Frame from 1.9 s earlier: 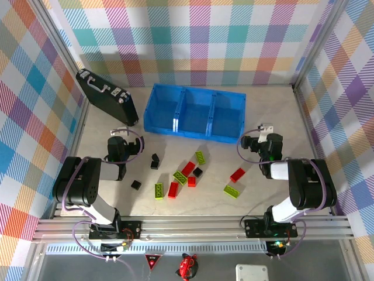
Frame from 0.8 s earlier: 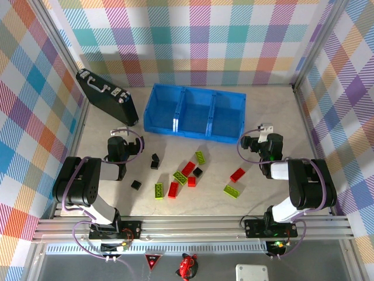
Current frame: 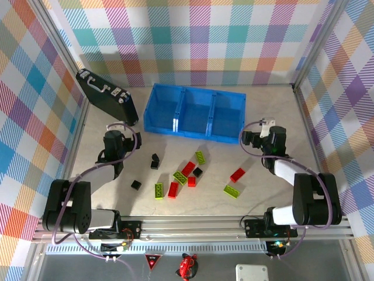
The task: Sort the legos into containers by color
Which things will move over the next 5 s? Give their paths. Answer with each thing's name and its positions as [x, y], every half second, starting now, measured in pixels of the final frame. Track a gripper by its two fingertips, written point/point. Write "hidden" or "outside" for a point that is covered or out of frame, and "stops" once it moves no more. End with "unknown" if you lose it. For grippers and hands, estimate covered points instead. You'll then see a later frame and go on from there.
red lego brick: [237, 175] [237, 175] [237, 175] [237, 175] [237, 175] [237, 175] [237, 175] [238, 174] [235, 160] [228, 137] [232, 129]
robot's right gripper: [247, 131]/[266, 131] [244, 134]/[263, 136] [241, 147]/[257, 154] [237, 163]/[251, 172] [235, 170]/[245, 177] [233, 171]/[243, 178] [235, 174]/[241, 178] [235, 172]/[242, 176] [232, 159]/[239, 161] [225, 137]/[231, 137] [235, 132]/[241, 132]

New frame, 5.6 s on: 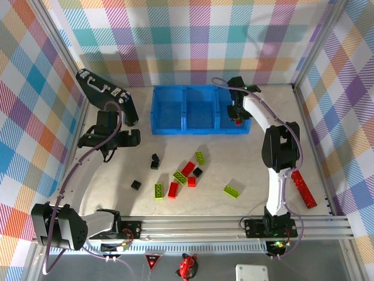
red lego brick: [238, 119] [234, 119] [229, 118] [228, 118] [228, 118] hidden [228, 118] stops
robot's left gripper: [113, 137]/[135, 136] [114, 137]/[136, 136] [114, 137]/[136, 137] [115, 137]/[136, 137] [120, 140]/[141, 137] [137, 150]/[155, 147] [143, 160]/[158, 159] [149, 165]/[160, 165] [151, 167]/[159, 168] [153, 166]/[158, 167] [154, 161]/[159, 162]
robot's right gripper: [235, 119]/[241, 118] [224, 117]/[230, 116] [225, 120]/[232, 119] [224, 118]/[233, 118] [227, 116]/[237, 116] [226, 131]/[237, 131] [229, 140]/[239, 141] stops

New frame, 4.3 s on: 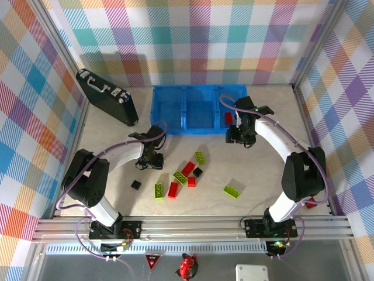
black lego brick: [154, 165] hidden hidden hidden hidden hidden hidden [171, 114] stops
robot's left gripper: [152, 166]/[159, 167] [154, 165]/[159, 166] [155, 154]/[161, 154] [162, 136]/[167, 137] [166, 125]/[171, 125] [167, 115]/[172, 115] [167, 115]/[173, 115] [167, 115]/[174, 115] [165, 111]/[173, 112] [158, 116]/[166, 117] [148, 132]/[156, 132]
robot's right gripper: [230, 141]/[241, 142] [230, 141]/[241, 142] [231, 140]/[241, 141] [234, 146]/[245, 147] [238, 151]/[249, 152] [243, 158]/[255, 160] [245, 160]/[257, 163] [245, 160]/[257, 163] [241, 159]/[253, 162] [233, 155]/[244, 157] [219, 155]/[230, 156]

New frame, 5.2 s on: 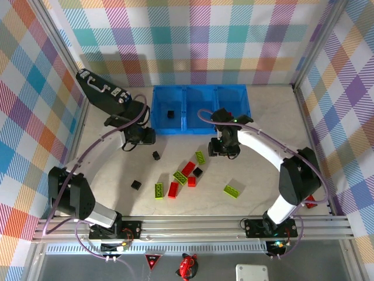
lime green lego brick: [200, 157] [200, 157] [200, 157] [200, 157] [200, 157] [201, 151] [201, 135] [202, 120] [203, 116] [200, 117] [199, 118]
robot's left gripper: [142, 139]/[151, 139] [126, 147]/[136, 147] stops
robot's right gripper: [213, 155]/[224, 155] [197, 153]/[207, 152] [194, 156]/[204, 154] [196, 158]/[204, 156] [196, 157]/[203, 156] [197, 156]/[204, 155] [196, 144]/[203, 143] [200, 117]/[206, 117] [200, 114]/[206, 114] [197, 115]/[203, 114] [196, 117]/[202, 117]

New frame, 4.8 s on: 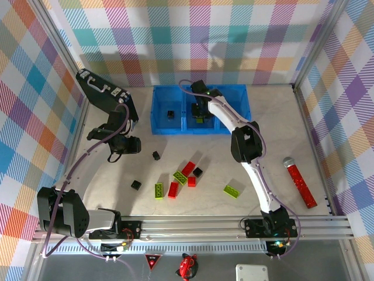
black lego brick: [156, 156] [156, 156] [156, 156] [156, 156] [156, 156] [156, 156] [156, 156] [156, 156] [156, 157] [157, 152] [158, 143]
robot's left gripper: [127, 148]/[136, 147] [127, 148]/[136, 147] [127, 148]/[137, 147] [129, 149]/[138, 148] [139, 152]/[148, 151] [148, 155]/[158, 153] [149, 154]/[160, 152] [149, 151]/[159, 150] [151, 159]/[160, 158] [154, 155]/[158, 155] [155, 144]/[159, 144]
robot's right gripper: [196, 116]/[202, 116] [195, 117]/[202, 117] [196, 115]/[203, 115] [199, 120]/[208, 119] [208, 138]/[217, 138] [212, 146]/[221, 145] [211, 148]/[220, 148] [210, 146]/[219, 146] [208, 148]/[216, 148] [208, 145]/[216, 146] [210, 143]/[218, 144]

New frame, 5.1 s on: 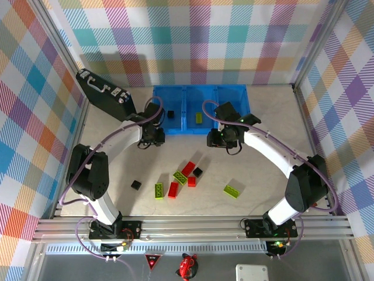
black lego brick: [158, 142] [165, 120] [164, 115] stops
robot's left gripper: [155, 141]/[159, 141] [161, 118]/[165, 118] [161, 109]/[165, 109] [161, 109]/[165, 110] [161, 112]/[166, 112] [161, 112]/[167, 112] [163, 114]/[169, 114] [159, 127]/[165, 126] [147, 135]/[155, 136] [143, 145]/[151, 147] [143, 144]/[151, 146]
robot's right gripper: [210, 144]/[219, 144] [212, 145]/[220, 145] [215, 146]/[224, 146] [218, 147]/[227, 148] [218, 149]/[227, 150] [218, 149]/[227, 150] [219, 150]/[228, 150] [223, 158]/[233, 159] [227, 174]/[238, 176] [224, 181]/[238, 188] [224, 187]/[240, 196]

